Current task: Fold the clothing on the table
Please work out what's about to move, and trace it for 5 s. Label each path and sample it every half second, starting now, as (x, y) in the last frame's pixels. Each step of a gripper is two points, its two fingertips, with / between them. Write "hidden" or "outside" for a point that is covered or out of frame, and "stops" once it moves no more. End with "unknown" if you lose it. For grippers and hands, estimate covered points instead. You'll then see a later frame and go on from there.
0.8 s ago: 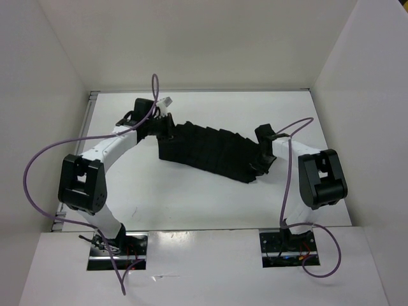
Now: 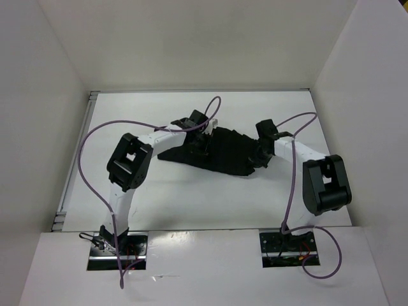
black skirt: (213, 152) (215, 151) (216, 150) (217, 150) (218, 150) (215, 153) (211, 154) (210, 153) (207, 152) stops
robot's left gripper: (208, 158)/(208, 158) (229, 165)/(229, 165) (214, 151)/(214, 151) (172, 140)/(172, 140) (182, 146)/(182, 146) (188, 149)/(188, 149) (182, 151)/(182, 151) (198, 138)/(198, 138) (197, 159)/(197, 159) (188, 149)/(200, 145) (169, 169)/(185, 165)
robot's right gripper: (251, 166)/(251, 166) (245, 141)/(245, 141) (244, 145)/(244, 145) (244, 148)/(244, 148) (235, 143)/(235, 143) (201, 149)/(201, 149) (185, 148)/(190, 149) (218, 126)/(225, 129) (219, 149)/(225, 152) (219, 139)/(228, 143) (235, 169)/(251, 181)

